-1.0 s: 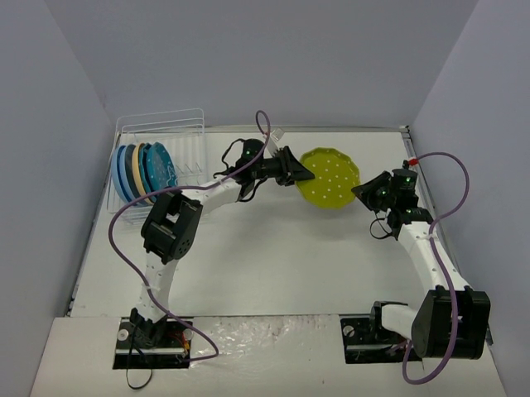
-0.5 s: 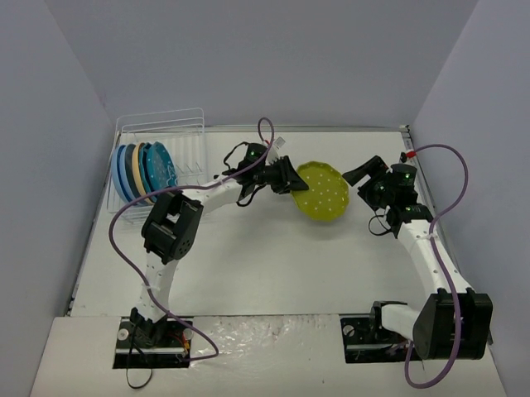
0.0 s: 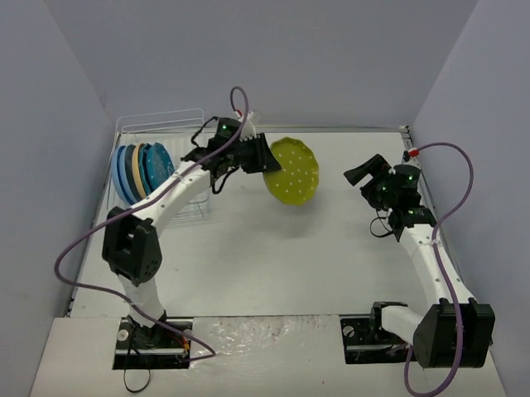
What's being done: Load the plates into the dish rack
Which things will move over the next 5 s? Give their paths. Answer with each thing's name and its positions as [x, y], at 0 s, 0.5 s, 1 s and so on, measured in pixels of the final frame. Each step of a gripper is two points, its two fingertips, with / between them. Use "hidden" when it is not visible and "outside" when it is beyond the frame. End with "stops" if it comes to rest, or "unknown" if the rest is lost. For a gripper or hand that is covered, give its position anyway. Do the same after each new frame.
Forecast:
yellow-green polka-dot plate: [291, 171] [204, 139] [169, 155] [165, 154] [167, 158] [169, 161] [171, 165] [173, 169] [174, 173] stops
robot's left gripper: [273, 167]/[279, 166] [180, 137]/[188, 137] [151, 150]/[159, 150] [147, 145]/[154, 144] [152, 150]/[159, 149] [154, 151]/[161, 150] [155, 150]/[161, 150] [164, 163]/[170, 163] [155, 162]/[168, 162] [150, 153]/[167, 152] [155, 130]/[189, 127]
robot's right gripper: [347, 173]/[363, 190] [346, 179]/[363, 196] [346, 181]/[363, 197] [345, 182]/[362, 197] [345, 185]/[361, 200] [345, 185]/[361, 201] [345, 185]/[361, 201] [344, 186]/[361, 202] [344, 186]/[361, 202] [344, 186]/[361, 202] [338, 184]/[357, 199]

